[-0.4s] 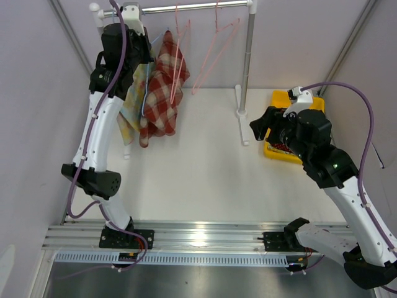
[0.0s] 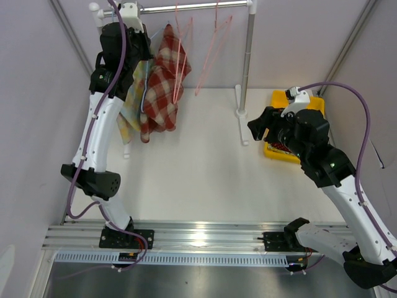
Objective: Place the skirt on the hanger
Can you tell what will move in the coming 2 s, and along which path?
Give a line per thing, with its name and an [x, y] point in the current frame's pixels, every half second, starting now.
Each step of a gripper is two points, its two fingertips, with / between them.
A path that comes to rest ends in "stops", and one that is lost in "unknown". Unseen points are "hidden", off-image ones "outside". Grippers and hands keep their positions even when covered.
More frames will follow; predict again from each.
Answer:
red plaid skirt: [163, 85] [159, 89] [164, 82] [160, 99] [162, 90]
robot's left gripper: [148, 39]/[148, 39] [144, 32]/[144, 32] [146, 37]/[152, 37] [138, 33]/[158, 34] [139, 59]/[159, 61]

